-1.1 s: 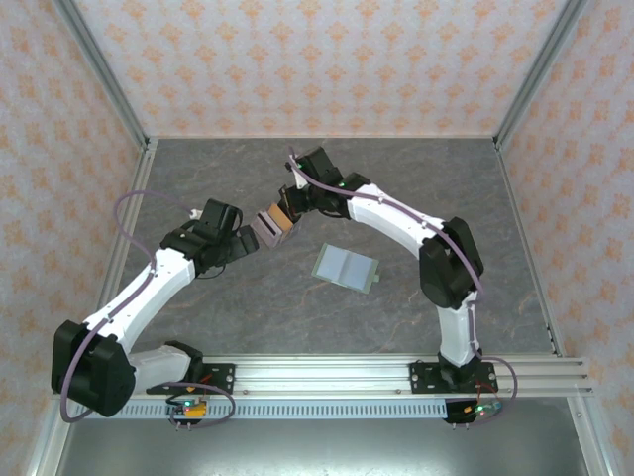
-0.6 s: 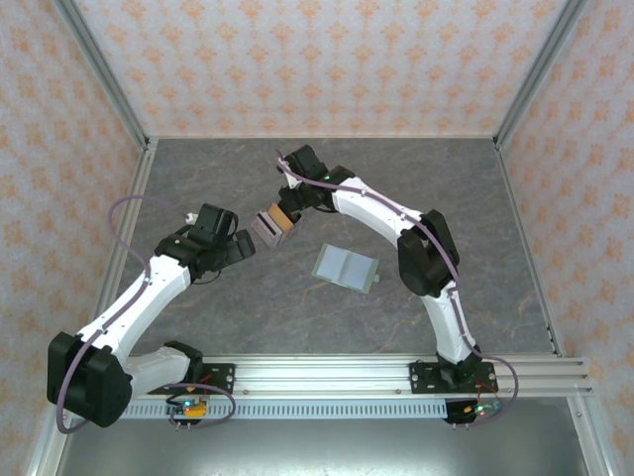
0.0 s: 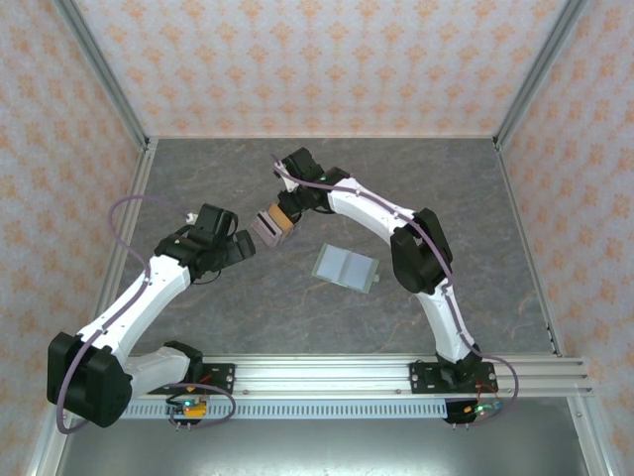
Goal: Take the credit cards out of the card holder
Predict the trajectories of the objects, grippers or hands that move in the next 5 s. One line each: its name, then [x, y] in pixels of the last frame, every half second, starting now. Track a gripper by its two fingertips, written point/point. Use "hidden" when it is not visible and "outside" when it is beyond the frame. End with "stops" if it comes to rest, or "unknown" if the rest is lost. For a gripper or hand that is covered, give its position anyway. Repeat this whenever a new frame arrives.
robot's left gripper: [209, 260]/[244, 246] [211, 261]/[246, 247] [213, 261]/[248, 248] [220, 264]/[254, 250] [237, 263]/[267, 248] [290, 267]/[303, 262] [309, 271]/[319, 268] [314, 272]/[321, 269] [307, 258]/[322, 252] [202, 225]/[234, 207] [169, 234]/[203, 219]
robot's right gripper: [288, 204]/[289, 203] [288, 206]/[295, 203] [315, 214]/[331, 214] [329, 253]/[342, 253] [316, 260]/[328, 260] [336, 254]/[348, 256] [345, 261]/[356, 264] [343, 262]/[353, 265] [344, 243]/[361, 249] [396, 199]/[433, 213] [450, 219]/[484, 236]

